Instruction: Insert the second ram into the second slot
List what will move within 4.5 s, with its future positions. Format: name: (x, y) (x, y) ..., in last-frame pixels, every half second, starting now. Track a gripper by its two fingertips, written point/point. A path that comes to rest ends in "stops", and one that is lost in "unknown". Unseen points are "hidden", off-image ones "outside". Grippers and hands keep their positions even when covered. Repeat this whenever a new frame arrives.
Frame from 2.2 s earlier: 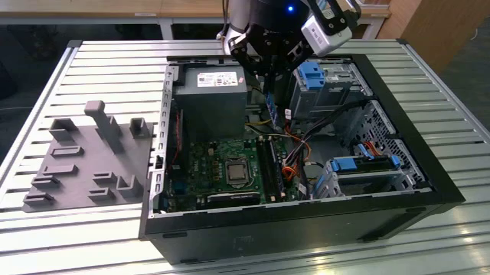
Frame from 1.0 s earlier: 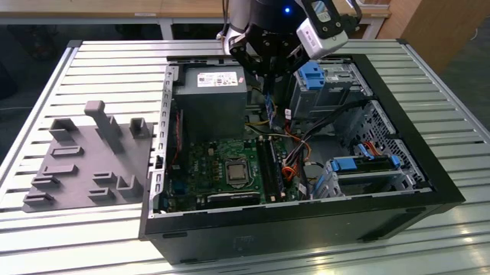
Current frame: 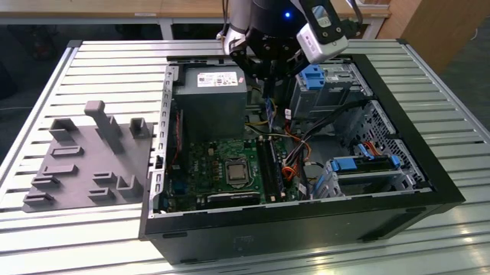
blue RAM stick: (267, 99) (267, 100) (268, 102) (268, 104) (268, 107) (268, 108) (268, 110) (269, 111) stops
gripper: (270, 94)/(268, 94) (270, 95)/(268, 95) (270, 97)/(268, 97) (270, 99)/(268, 99) (270, 101)/(268, 101) (269, 103)/(268, 103) (269, 104)/(268, 104) (270, 106)/(268, 106) stops

